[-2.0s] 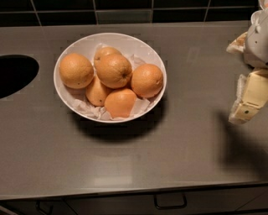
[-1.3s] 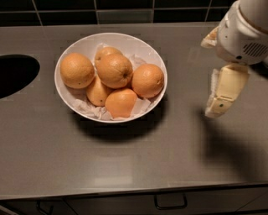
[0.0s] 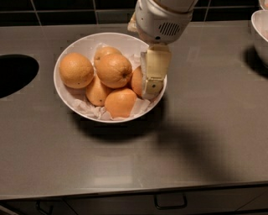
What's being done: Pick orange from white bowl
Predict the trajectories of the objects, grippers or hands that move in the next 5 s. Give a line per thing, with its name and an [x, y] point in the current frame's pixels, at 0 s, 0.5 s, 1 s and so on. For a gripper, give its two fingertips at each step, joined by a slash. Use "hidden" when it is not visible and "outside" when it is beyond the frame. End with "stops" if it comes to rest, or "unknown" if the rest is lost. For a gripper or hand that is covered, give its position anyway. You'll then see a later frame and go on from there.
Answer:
robot gripper: [129, 29]/[147, 98] [122, 31]/[143, 93] [119, 32]/[141, 92] [121, 32]/[130, 88] [121, 34]/[124, 87] [119, 37]/[118, 88] [117, 40]/[113, 89] [118, 45]/[113, 91] [117, 47]/[112, 92] [117, 49]/[111, 93] [116, 51]/[111, 94]

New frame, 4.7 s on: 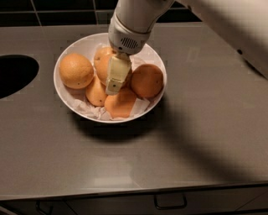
robot gripper: [117, 50]/[111, 94] [116, 51]/[110, 94] [115, 53]/[110, 92] [115, 56]/[110, 89] [115, 58]/[110, 87] stops

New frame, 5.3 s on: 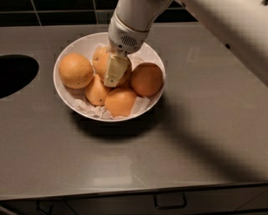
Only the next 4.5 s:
robot gripper: [116, 57]/[110, 86] [115, 57]/[109, 86] [115, 57]/[109, 86] [117, 52]/[110, 90] [117, 53]/[110, 89] [116, 55]/[110, 87] [116, 57]/[110, 85] [116, 57]/[110, 85] [116, 57]/[110, 85] [114, 53]/[108, 82]

